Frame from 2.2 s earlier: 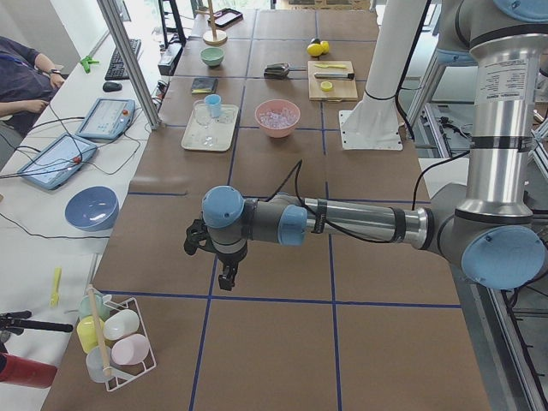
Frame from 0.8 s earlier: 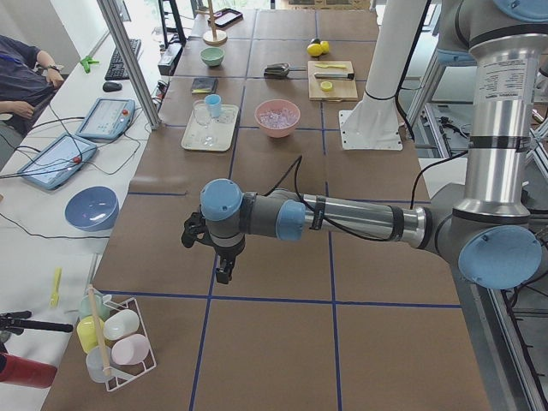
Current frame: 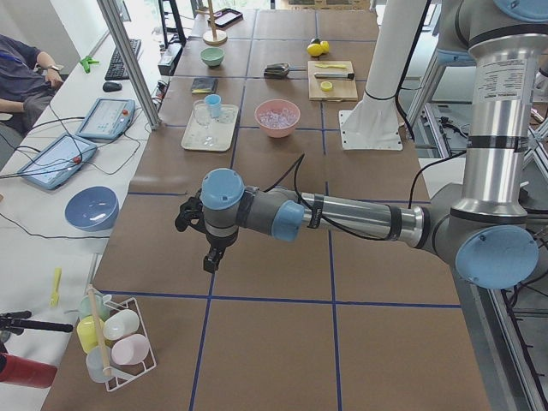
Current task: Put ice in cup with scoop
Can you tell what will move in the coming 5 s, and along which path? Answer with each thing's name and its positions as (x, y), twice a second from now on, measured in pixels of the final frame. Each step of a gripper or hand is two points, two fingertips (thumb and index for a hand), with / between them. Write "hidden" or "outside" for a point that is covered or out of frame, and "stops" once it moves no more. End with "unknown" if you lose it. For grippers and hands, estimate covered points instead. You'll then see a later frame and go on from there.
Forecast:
human hand on the left: outside outside (25, 103)/(26, 110) (32, 102)/(32, 109) (42, 102)/(40, 108) (48, 102)/(45, 108) stops
robot's left gripper: (214, 267)/(229, 239) (205, 255)/(223, 231) (198, 230)/(221, 211) (204, 201)/(229, 188) (221, 167)/(245, 160) (242, 145)/(264, 141) (261, 140)/(281, 138) (267, 141)/(286, 140) stops
robot's right gripper: (274, 6)/outside (273, 6)/outside (273, 6)/outside (273, 6)/outside (273, 6)/outside (273, 5)/outside (272, 8)/(270, 1) (273, 8)/(270, 2) (272, 13)/(270, 7) (276, 27)/(274, 21) (284, 42)/(284, 35)

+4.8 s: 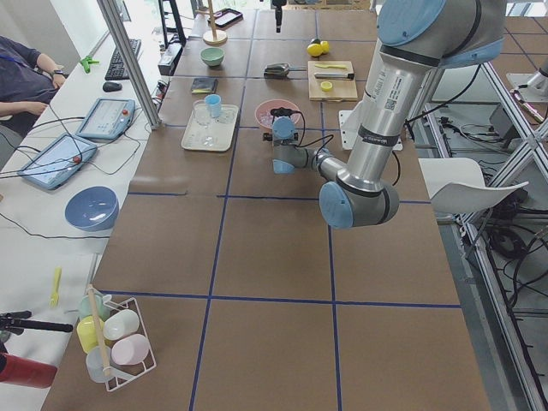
human hand on the left: (46, 104)/(44, 110) (46, 104)/(44, 110) (46, 104)/(44, 110) (46, 103)/(44, 109) (44, 100)/(46, 106) (41, 95)/(43, 101) (36, 89)/(38, 95) (32, 83)/(33, 89) (33, 86)/(34, 91) (38, 93)/(39, 98) (39, 93)/(39, 98)
human hand on the right: (54, 84)/(58, 88) (54, 84)/(58, 88) (54, 84)/(58, 88) (53, 83)/(58, 87) (51, 82)/(58, 86) (48, 78)/(55, 82) (43, 73)/(49, 77) (38, 67)/(43, 72) (39, 71)/(44, 77) (42, 80)/(49, 85) (43, 80)/(50, 85)
robot's right gripper: (280, 35)/(280, 29) (290, 56)/(292, 48) (301, 74)/(302, 66) (303, 78)/(303, 71) (303, 77)/(303, 71) (304, 76)/(304, 71) (303, 76)/(304, 72) (303, 75)/(304, 72) (302, 70)/(302, 68) (300, 65)/(299, 63) (296, 63)/(293, 61)

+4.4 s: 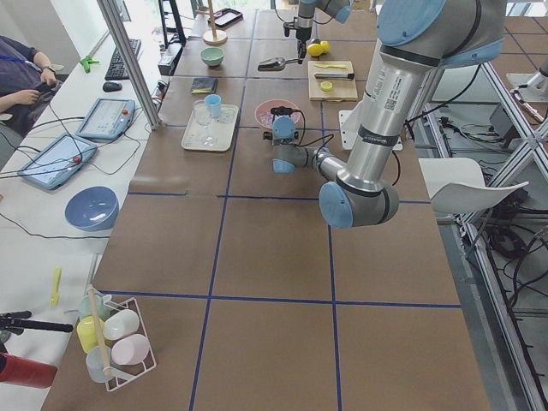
metal scoop: (275, 64) (275, 68) (276, 71) (277, 74) (281, 77) (283, 82) (285, 88) (286, 94) (286, 100) (284, 105) (281, 108)
robot's right gripper: (301, 66)/(300, 64) (296, 62)/(294, 60) (296, 63)/(293, 62) (304, 60)/(301, 58) (306, 55)/(302, 53) (302, 58)/(298, 56) (305, 62)/(301, 60) (307, 66)/(303, 64) (305, 75)/(301, 73) (301, 85)/(297, 83) (297, 92)/(293, 91)

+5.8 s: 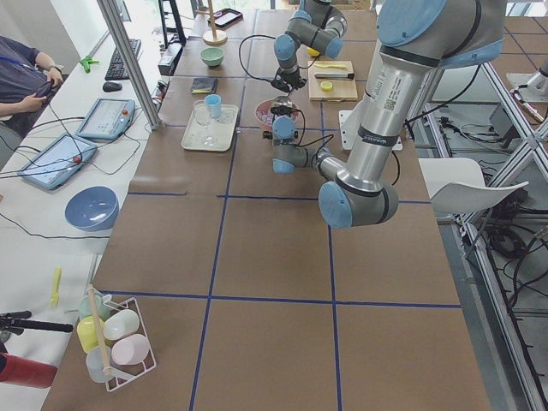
metal scoop: (281, 105) (278, 98) (270, 90) (258, 81) (245, 71) (232, 72) (224, 76) (223, 77) (224, 75) (225, 73) (224, 70)
robot's right gripper: (298, 90)/(294, 88) (297, 87)/(294, 85) (296, 75)/(292, 74) (288, 66)/(285, 64) (276, 60)/(274, 58) (264, 63)/(262, 60) (252, 70)/(250, 67) (250, 67)/(247, 64) (251, 56)/(248, 54) (251, 52)/(248, 49) (249, 49)/(246, 47)

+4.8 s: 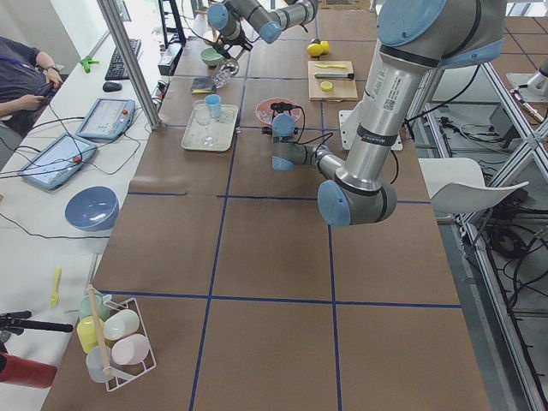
metal scoop: (225, 71) (223, 69) (221, 68) (221, 68) (221, 66) (220, 61) (227, 55) (239, 46) (252, 37) (263, 40) (270, 51)
robot's right gripper: (251, 50)/(247, 48) (247, 47)/(243, 44) (246, 45)/(243, 42) (246, 45)/(242, 42) (246, 45)/(242, 42) (245, 44)/(242, 41) (249, 40)/(247, 38) (263, 35)/(262, 32) (280, 33)/(280, 31) (289, 43)/(289, 41) (299, 59)/(299, 57)

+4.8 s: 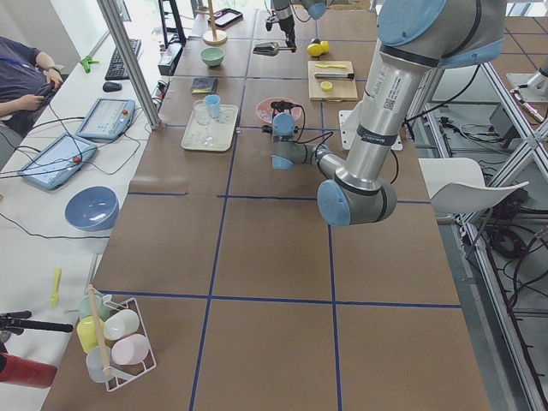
metal scoop: (269, 49) (272, 55) (275, 62) (278, 68) stops
robot's left gripper: (269, 130)/(288, 131) (269, 130)/(288, 131) (269, 130)/(288, 131) (269, 130)/(289, 131) (269, 130)/(289, 131) (269, 130)/(289, 130) (269, 129)/(288, 130) (269, 130)/(288, 131) (269, 130)/(288, 131) (262, 129)/(281, 130) (242, 135)/(263, 135)
robot's right gripper: (295, 54)/(295, 52) (302, 67)/(302, 65) (303, 73)/(303, 71) (303, 74)/(304, 72) (303, 74)/(303, 72) (301, 75)/(302, 70) (288, 67)/(290, 59) (275, 51)/(273, 42) (271, 24)/(268, 16) (274, 11)/(272, 3) (274, 11)/(272, 3)

